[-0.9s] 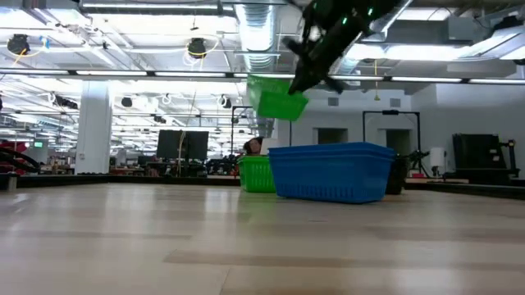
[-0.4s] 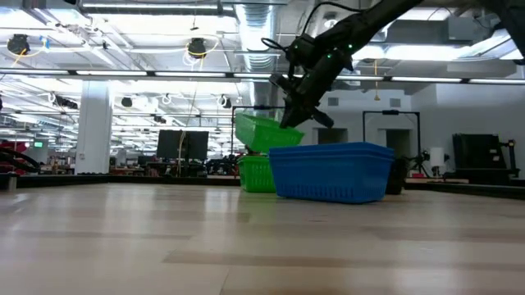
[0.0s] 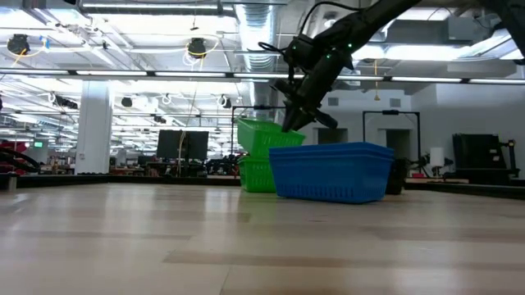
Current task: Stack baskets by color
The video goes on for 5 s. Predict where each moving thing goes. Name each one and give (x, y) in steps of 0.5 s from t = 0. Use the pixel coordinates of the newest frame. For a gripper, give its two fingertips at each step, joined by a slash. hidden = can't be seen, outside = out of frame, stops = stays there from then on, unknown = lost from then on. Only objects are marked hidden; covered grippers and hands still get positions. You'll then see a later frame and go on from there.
green plastic basket: (269, 139) (270, 144) (268, 145) (269, 163) (269, 170) stops
robot's left gripper: outside outside outside outside outside outside (100, 7)/outside (116, 62)/(120, 41) (131, 101)/(135, 83) (131, 104)/(133, 87) (131, 105)/(132, 88)
robot's right gripper: (280, 135)/(282, 136) (281, 136)/(286, 139) (278, 134)/(283, 138) (280, 136)/(287, 140) (274, 117)/(287, 127) (313, 25)/(321, 37) (370, 3)/(371, 19) (417, 11)/(408, 32) (415, 34)/(406, 52) (412, 71)/(404, 87) (413, 74)/(405, 90)

